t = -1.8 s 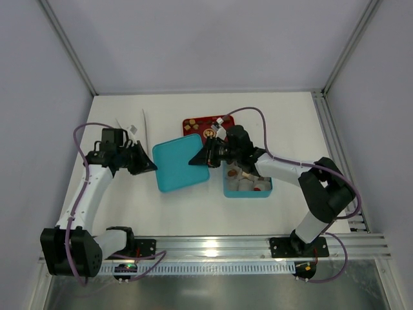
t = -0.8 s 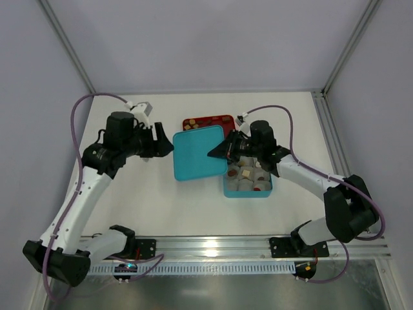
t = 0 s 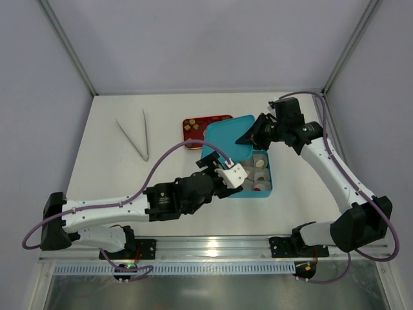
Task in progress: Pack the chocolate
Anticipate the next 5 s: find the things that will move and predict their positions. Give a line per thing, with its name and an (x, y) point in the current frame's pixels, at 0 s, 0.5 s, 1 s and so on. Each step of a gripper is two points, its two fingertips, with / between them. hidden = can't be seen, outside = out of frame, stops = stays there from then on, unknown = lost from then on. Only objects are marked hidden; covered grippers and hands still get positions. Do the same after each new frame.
teal square lid: (228, 139) (229, 141) (231, 142) (231, 143) (227, 144) (224, 144) hidden (231, 152) (240, 158) (244, 163) (246, 165)
robot's left gripper: (218, 155)/(233, 174) (226, 152)/(238, 170) (230, 149)/(238, 163) (231, 148)/(234, 152) (233, 149)/(234, 151) (234, 150)/(235, 151) (226, 142)/(227, 144) (227, 134)/(229, 134) (232, 152)/(233, 152) (236, 152)/(236, 151) (236, 155)/(236, 154)
robot's right gripper: (237, 142)/(238, 143) (242, 144)/(243, 145) (243, 143)/(245, 145) (242, 145)/(243, 147) (239, 140)/(246, 149) (238, 130)/(253, 147) (254, 122)/(270, 138) (261, 134)/(280, 144) (261, 149)/(281, 158) (259, 154)/(278, 162) (258, 157)/(276, 166)

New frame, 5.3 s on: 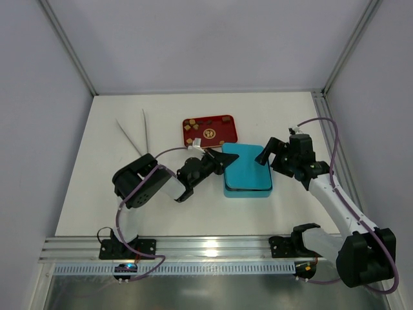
robot's left gripper: (237, 155)/(237, 154) (235, 158)/(236, 154) (230, 160)/(232, 154) (226, 161)/(228, 154) (227, 159)/(228, 153) (225, 161)/(227, 155) (222, 165)/(226, 160) (221, 168)/(226, 163) (219, 171)/(224, 167) (224, 168)/(230, 165) (224, 175)/(231, 172)
robot's right gripper: (257, 159)/(276, 167) (256, 161)/(275, 169) (256, 161)/(275, 169) (256, 162)/(274, 170) (256, 162)/(274, 170) (256, 163)/(274, 172) (255, 164)/(273, 172) (256, 166)/(273, 173) stops

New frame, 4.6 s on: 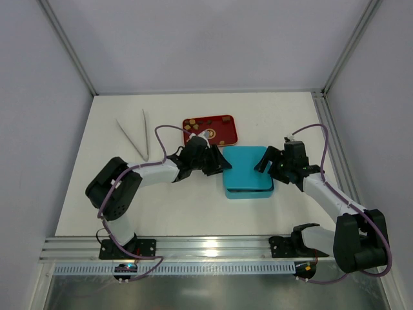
teal square lid: (247, 168) (247, 168) (247, 170) (248, 172) (247, 174) (247, 175) (247, 177) stops
teal box of chocolates: (248, 175) (248, 175) (249, 177) (249, 179) (248, 181) (248, 181) (248, 182) stops
robot's left gripper: (224, 170)/(231, 167) (224, 175)/(231, 172) (226, 178)/(233, 176) (225, 183)/(234, 180) (224, 187)/(235, 185) (224, 188)/(236, 186) (224, 190)/(236, 189) (227, 193)/(238, 192) (227, 193)/(238, 192) (221, 186)/(232, 186) (222, 141)/(233, 142)
robot's right gripper: (256, 168)/(272, 176) (255, 167)/(271, 175) (256, 167)/(272, 174) (256, 168)/(271, 177) (255, 168)/(269, 177) (254, 167)/(268, 176) (254, 167)/(268, 176) (256, 169)/(270, 178) (257, 171)/(273, 181) (260, 169)/(278, 180) (266, 168)/(283, 180)

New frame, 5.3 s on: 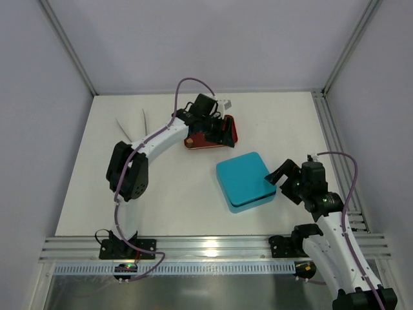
robot's left gripper: (223, 144)/(234, 146) (228, 148)/(237, 151) (233, 153)/(242, 156) (236, 154)/(244, 158) (235, 161)/(243, 164) (234, 163)/(242, 166) (232, 165)/(240, 169) (232, 165)/(240, 169) (230, 170)/(237, 174) (228, 171)/(235, 176) (227, 172)/(235, 177)
robot's right gripper: (267, 177)/(282, 191) (263, 188)/(276, 204) (261, 186)/(272, 202) (260, 184)/(270, 201) (260, 184)/(270, 201) (261, 181)/(272, 198) (261, 175)/(273, 191) (260, 174)/(273, 190) stops

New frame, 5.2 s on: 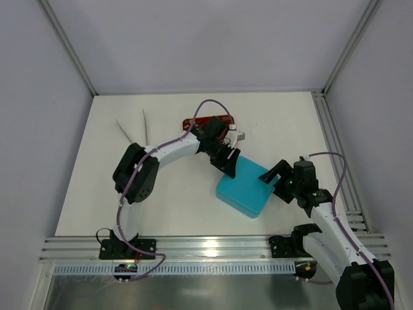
teal square lid: (247, 184) (246, 184) (245, 184) (244, 182) (243, 181) (243, 180) (243, 180) (242, 180) (241, 180) (238, 182) (237, 181)
teal box of chocolates: (246, 188) (246, 188) (245, 188) (243, 187) (243, 186) (242, 185) (242, 185) (242, 185) (240, 184) (238, 186) (237, 185)
robot's left gripper: (228, 172)/(235, 177) (225, 176)/(232, 180) (222, 181)/(229, 184) (219, 179)/(227, 180) (215, 176)/(224, 176) (217, 179)/(226, 178) (217, 179)/(226, 179) (217, 179)/(225, 178) (217, 173)/(225, 172) (219, 170)/(226, 169) (219, 166)/(225, 165)
robot's right gripper: (260, 177)/(273, 191) (258, 184)/(271, 197) (253, 192)/(267, 203) (254, 191)/(263, 199) (251, 186)/(260, 193) (251, 191)/(262, 199) (252, 199)/(262, 206) (250, 199)/(258, 206) (243, 201)/(250, 207) (234, 207)/(241, 212) (230, 204)/(237, 209)

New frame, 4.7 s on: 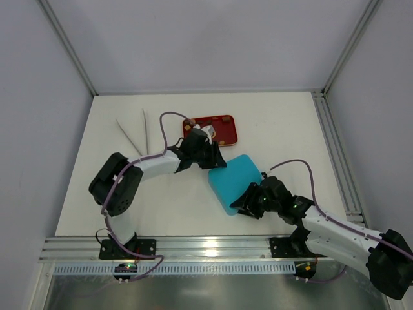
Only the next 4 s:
teal square lid: (237, 183) (236, 180) (237, 179) (242, 176) (244, 177) (243, 180) stops
teal box of chocolates: (237, 187) (236, 184) (237, 183) (243, 180) (244, 181) (243, 183) stops
robot's left gripper: (219, 168)/(226, 167) (217, 167)/(223, 166) (215, 171)/(221, 170) (216, 182)/(224, 179) (224, 201)/(231, 197) (214, 194)/(221, 191) (195, 184)/(206, 181) (188, 153)/(202, 153) unknown
robot's right gripper: (233, 206)/(239, 211) (231, 204)/(238, 208) (245, 191)/(255, 198) (254, 177)/(264, 186) (255, 167)/(265, 174) (255, 173)/(266, 180) (257, 164)/(273, 173) (269, 139)/(289, 145) unknown

